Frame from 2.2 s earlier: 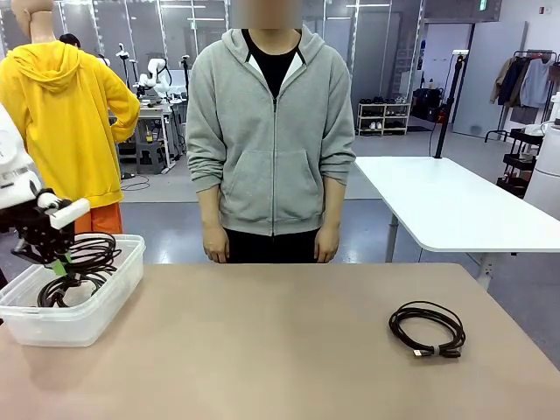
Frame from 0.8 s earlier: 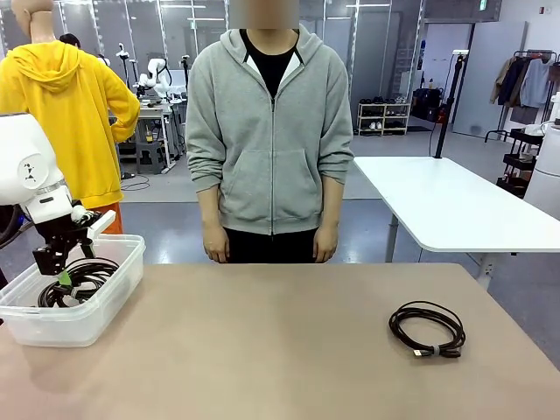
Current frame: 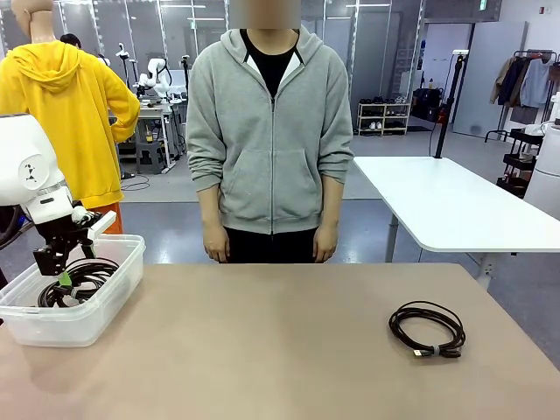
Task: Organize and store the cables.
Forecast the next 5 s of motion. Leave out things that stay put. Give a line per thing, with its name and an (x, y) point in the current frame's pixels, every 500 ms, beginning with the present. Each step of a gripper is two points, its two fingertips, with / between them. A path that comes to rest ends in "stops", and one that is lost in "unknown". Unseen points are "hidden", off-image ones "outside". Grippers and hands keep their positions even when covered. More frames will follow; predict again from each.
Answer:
coiled black cable: (427, 330) (427, 330) (427, 330) (427, 330) (427, 330) (427, 330) (427, 330) (426, 327) (425, 321) (423, 315) (392, 308)
robot's left gripper: (66, 283)/(91, 259) (63, 279)/(85, 253) (14, 274)/(26, 243) outside stops
robot's right gripper: outside outside (540, 259)/outside (482, 298)/(531, 340) (473, 316)/(504, 359) (466, 319)/(497, 361) (440, 337)/(456, 375) (433, 347)/(441, 370) (436, 350)/(440, 363) (434, 346)/(436, 353) (416, 320)/(418, 326)

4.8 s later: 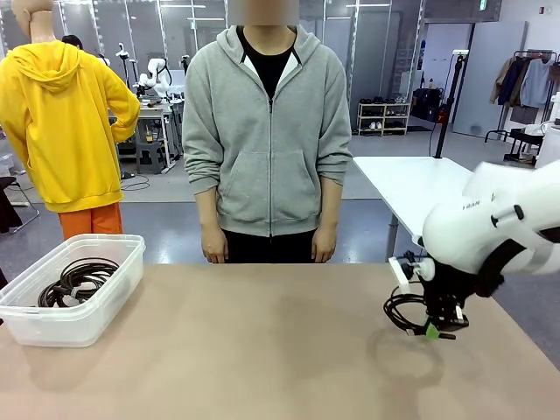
coiled black cable: (422, 312) (349, 302) (288, 314) (266, 329) stops
robot's left gripper: outside outside outside outside outside outside (91, 315)/(96, 281) (183, 316)/(184, 283) (217, 336)/(222, 303) (228, 353)/(234, 319) (227, 353)/(234, 319)
robot's right gripper: (429, 333)/(432, 339) (364, 316)/(366, 322) (275, 336)/(275, 341) (262, 343)/(262, 357) (263, 333)/(262, 355) (303, 296)/(300, 329) (414, 292)/(423, 328) (494, 296)/(515, 339) (548, 315)/outside outside outside

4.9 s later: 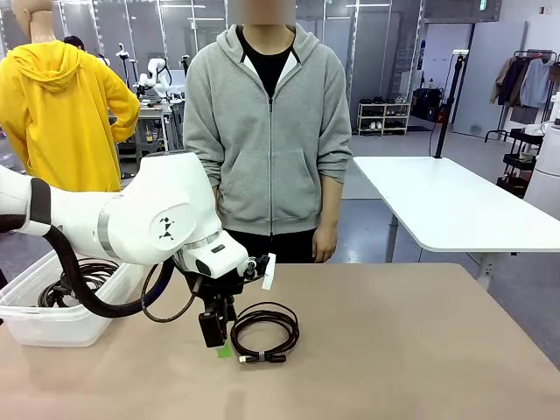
coiled black cable: (264, 333) (264, 333) (264, 333) (264, 333) (263, 331) (255, 308) (249, 290) (236, 279) (189, 248) (103, 226) (78, 238)
robot's left gripper: (227, 353)/(234, 319) (251, 371)/(254, 335) (267, 367)/(267, 333) (265, 362)/(265, 355) (263, 360)/(263, 353) (253, 342)/(253, 337) (245, 319)/(245, 314) (244, 317)/(245, 312) (181, 272)/(184, 267) (88, 248)/(92, 243) (65, 261)/(69, 256)

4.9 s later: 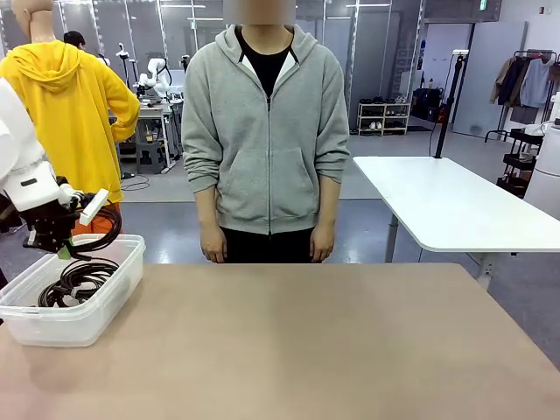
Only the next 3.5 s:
coiled black cable: (80, 233) (74, 259) (76, 268) stops
robot's left gripper: (66, 255)/(70, 250) (62, 279)/(64, 274) (63, 293)/(70, 269) (67, 286)/(72, 259) stops

